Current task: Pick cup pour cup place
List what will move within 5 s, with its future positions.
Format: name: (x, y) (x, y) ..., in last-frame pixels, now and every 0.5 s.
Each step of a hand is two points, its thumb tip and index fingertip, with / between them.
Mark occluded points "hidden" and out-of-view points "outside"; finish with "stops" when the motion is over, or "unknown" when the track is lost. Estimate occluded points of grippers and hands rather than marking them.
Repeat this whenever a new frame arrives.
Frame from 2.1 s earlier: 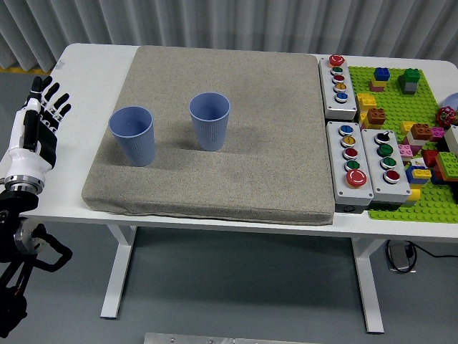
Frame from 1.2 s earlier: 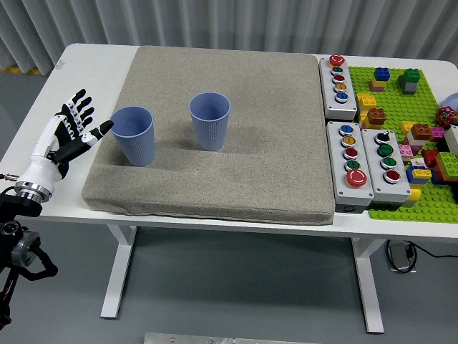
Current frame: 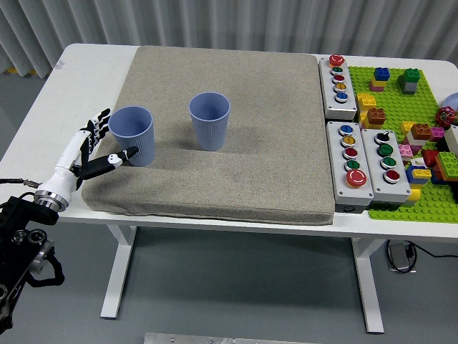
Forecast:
blue ribbed cup: (134, 135) (134, 135) (134, 135) (134, 135) (135, 135) (135, 135) (136, 136) (137, 137) (138, 129) (142, 107) (157, 93)
left robot hand: (137, 149)/(109, 110) (142, 145)/(115, 107) (147, 140)/(120, 102) (150, 142)/(123, 105) (154, 141)/(128, 105) (157, 141)/(130, 106) (158, 140)/(131, 112) (158, 138)/(132, 113) (159, 131)/(132, 105) (165, 115)/(138, 83) (178, 107)/(155, 68)

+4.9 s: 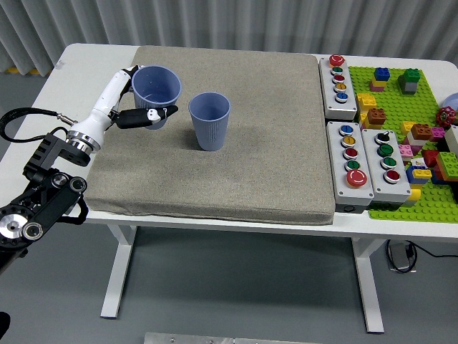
blue ribbed cup: (155, 95) (165, 86) (172, 85) (176, 84) (179, 79) (179, 80) (178, 77) (176, 80) (175, 79) stops
left robot hand: (177, 108)/(153, 70) (185, 100)/(165, 59) (191, 102)/(173, 59) (195, 105)/(180, 59) (198, 102)/(186, 56) (196, 105)/(189, 57) (195, 104)/(192, 56) (192, 105)/(191, 58) (190, 105)/(192, 59) (188, 103)/(191, 57) (189, 101)/(192, 54)

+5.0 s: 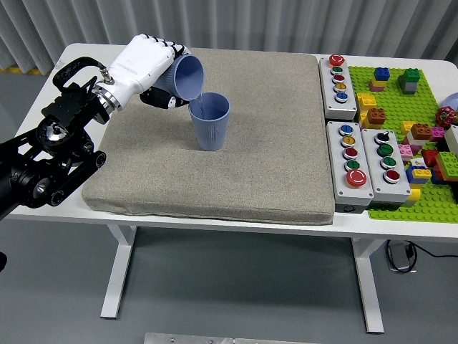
blue ribbed cup: (175, 75) (178, 74) (184, 77) (185, 78) (185, 77) (189, 78) (189, 74) (189, 73) (187, 66) (151, 39) (139, 50)
left robot hand: (189, 101)/(192, 54) (192, 100)/(196, 54) (195, 103)/(203, 57) (194, 106)/(204, 60) (193, 104)/(205, 58) (194, 104)/(209, 60) (194, 100)/(210, 56) (193, 99)/(210, 54) (197, 92)/(204, 43) (173, 62)/(153, 12) (163, 66)/(135, 23)

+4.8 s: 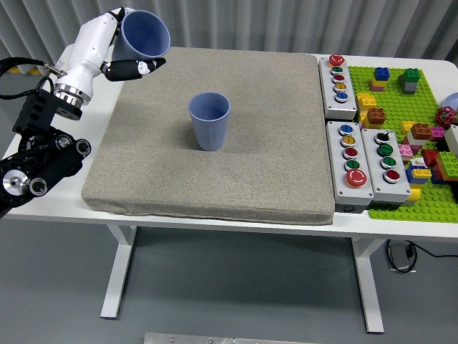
blue ribbed cup: (141, 40) (135, 65) (124, 75) (129, 89) (131, 111) (135, 128) (137, 135) (138, 140) stops
left robot hand: (165, 60)/(140, 12) (160, 74)/(129, 39) (149, 77)/(116, 50) (153, 89)/(122, 66) (155, 111)/(125, 88) (159, 129)/(129, 105) (161, 136)/(132, 112) (162, 140)/(134, 115) (163, 139)/(134, 107) (161, 138)/(128, 102) (152, 143)/(117, 106)

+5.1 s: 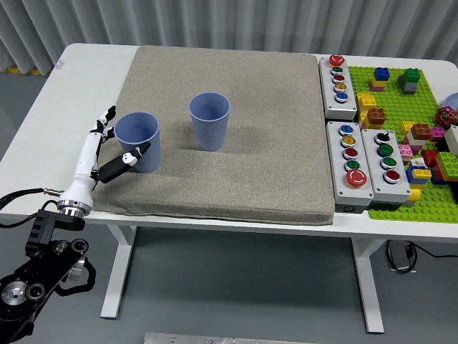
left robot hand: (150, 144)/(114, 107) (131, 119)/(95, 84) (101, 83)/(63, 55) (64, 46)/(55, 39) (8, 22)/(45, 32) (2, 19)/(38, 27) (8, 27)/(43, 36) (11, 24)/(46, 33) (7, 18)/(42, 28) (3, 17)/(38, 27) (1, 17)/(36, 26)

